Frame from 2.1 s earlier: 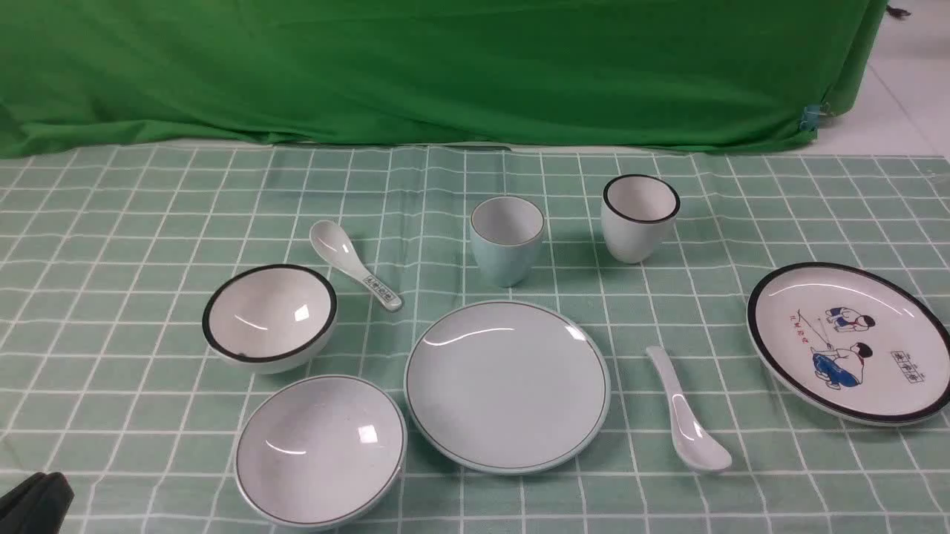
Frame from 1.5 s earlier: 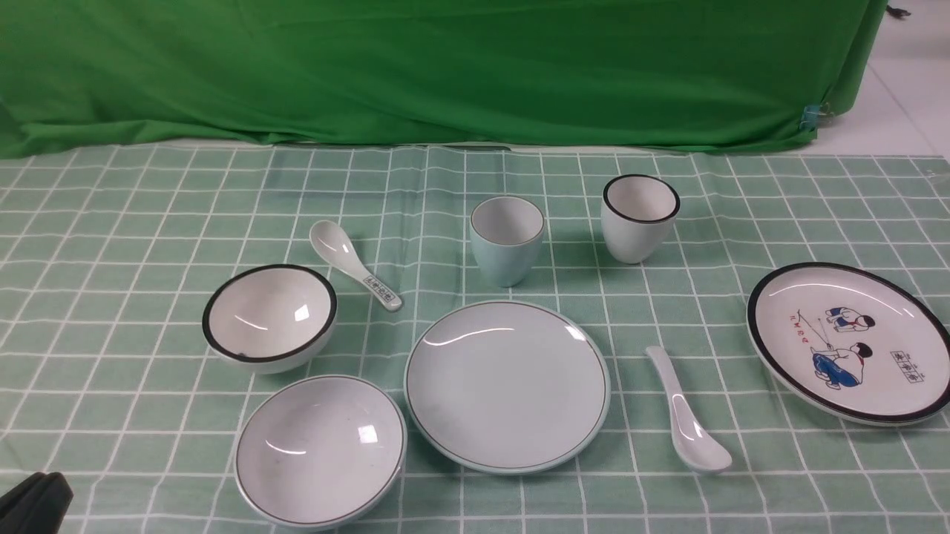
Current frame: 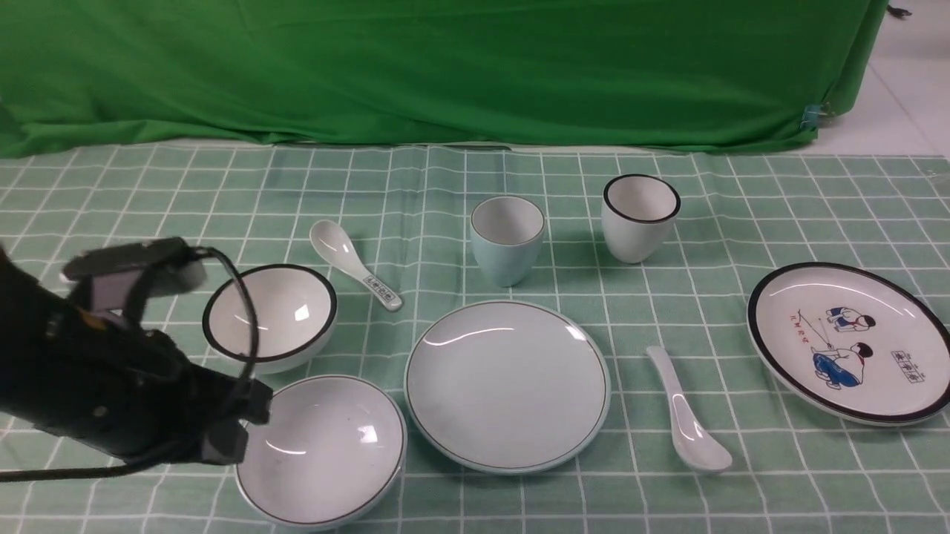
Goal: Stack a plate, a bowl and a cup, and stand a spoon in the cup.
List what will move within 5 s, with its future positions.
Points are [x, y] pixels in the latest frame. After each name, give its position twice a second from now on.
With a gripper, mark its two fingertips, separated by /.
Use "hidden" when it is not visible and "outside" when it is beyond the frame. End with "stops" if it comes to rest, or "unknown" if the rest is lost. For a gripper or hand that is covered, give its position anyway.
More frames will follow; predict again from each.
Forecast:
pale blue bowl: [321, 451] [321, 451] [324, 452] [437, 369] [500, 346] [506, 362] stops
pale blue cup: [508, 240] [508, 240] [508, 240] [508, 240] [508, 240] [508, 240] [508, 240] [504, 204] [500, 159] [494, 300] [491, 334]
robot's left gripper: [239, 454]/[239, 454] [220, 425]/[253, 427] [240, 468]/[276, 467] [333, 347]/[337, 347] [445, 340]/[448, 341] [431, 342]/[462, 344] [441, 197]/[497, 193] [467, 242]/[490, 240] [463, 146]/[467, 146] [464, 299]/[468, 300] [458, 312]/[465, 313]
robot's right gripper: outside [909, 466]/[929, 463] [902, 447]/[928, 444] [900, 445]/[929, 441] [898, 445]/[931, 441] [896, 431]/[929, 428] [896, 430]/[930, 426] [897, 427]/[931, 423] [897, 428]/[931, 424] [898, 428]/[932, 424] [889, 419]/[923, 416]

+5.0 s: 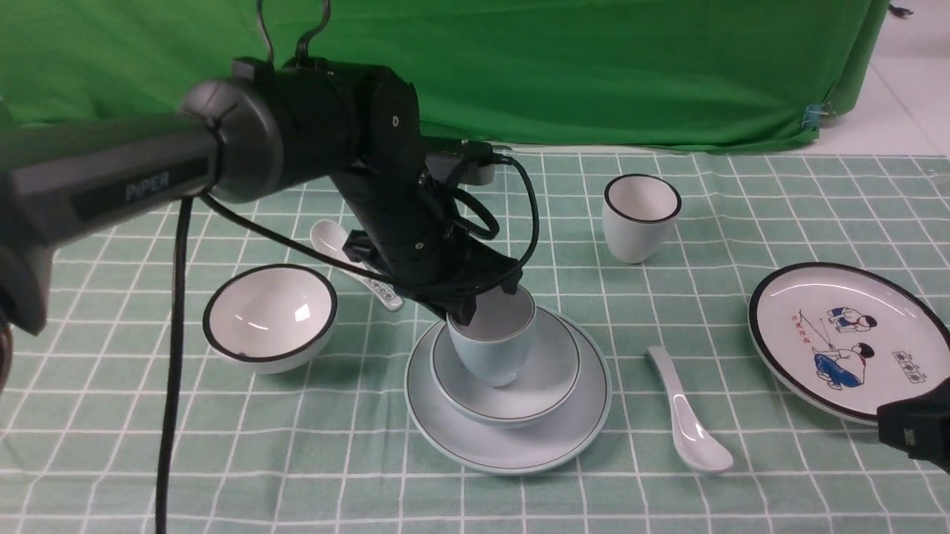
plain white ceramic spoon: [689, 414] [689, 414] [689, 414] [684, 379] [574, 211] [509, 244] [499, 290] [494, 301] stops
robot's left gripper: [458, 312]/[465, 313] [442, 287]/[488, 297] [349, 226]/[352, 227] [254, 335]/[255, 335] [238, 349]/[240, 349] [224, 345]/[226, 346] [220, 337]/[221, 337] [230, 319]/[231, 319] [170, 330]/[171, 330] outside outside
robot's right gripper: [889, 419]/[923, 416] [773, 359]/[833, 351] [656, 368]/[712, 354] [649, 369]/[665, 364] [525, 124]/[545, 118] [469, 201]/[488, 193] [457, 254]/[501, 233] [817, 208]/[820, 207] outside outside outside

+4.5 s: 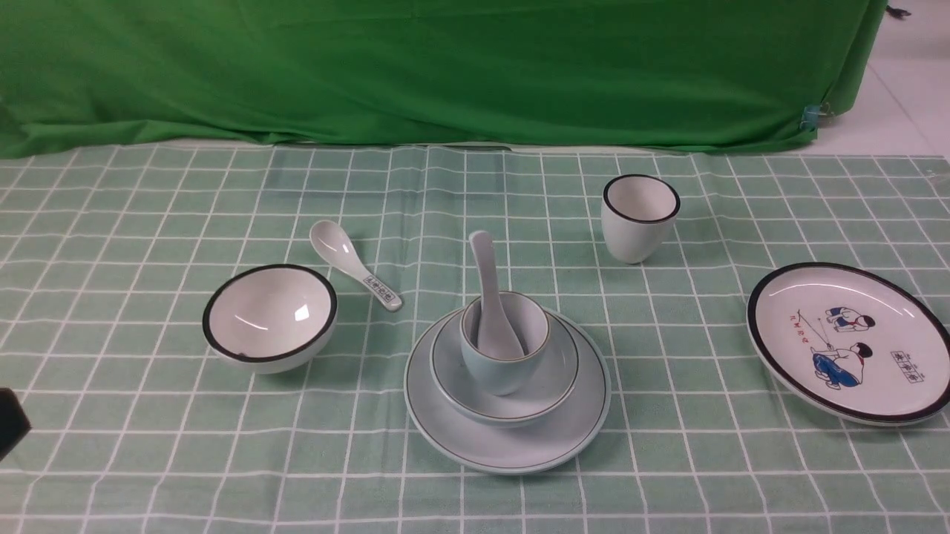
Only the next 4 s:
robot's left gripper: outside outside [18, 475]/[20, 475] [25, 485]/[27, 485] stops

